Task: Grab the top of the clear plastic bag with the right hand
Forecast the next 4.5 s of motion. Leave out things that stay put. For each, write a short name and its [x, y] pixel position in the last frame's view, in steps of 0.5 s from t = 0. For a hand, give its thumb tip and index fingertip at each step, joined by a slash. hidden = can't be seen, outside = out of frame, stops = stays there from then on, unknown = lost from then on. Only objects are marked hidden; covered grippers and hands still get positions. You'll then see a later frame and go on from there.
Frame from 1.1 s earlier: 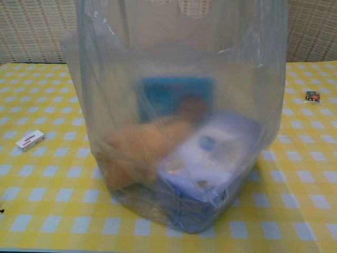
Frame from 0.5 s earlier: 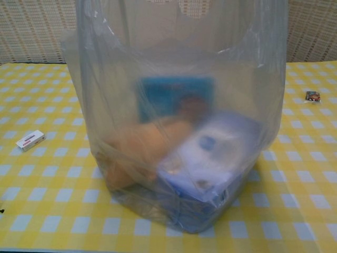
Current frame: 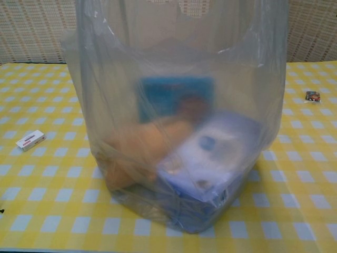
clear plastic bag with goods: [181, 105] [181, 105] [181, 105] [181, 105] [180, 106] [176, 107] [170, 111] [159, 111] [156, 108] [163, 104]
right black robot hand: outside [336, 0]/[289, 0] [333, 2]/[266, 0] [309, 13]/[230, 0] [253, 20]/[190, 0] [174, 8]/[141, 0] [118, 2]/[107, 0] [75, 0]/[68, 0] [68, 0]/[61, 0] [90, 0]/[82, 0]

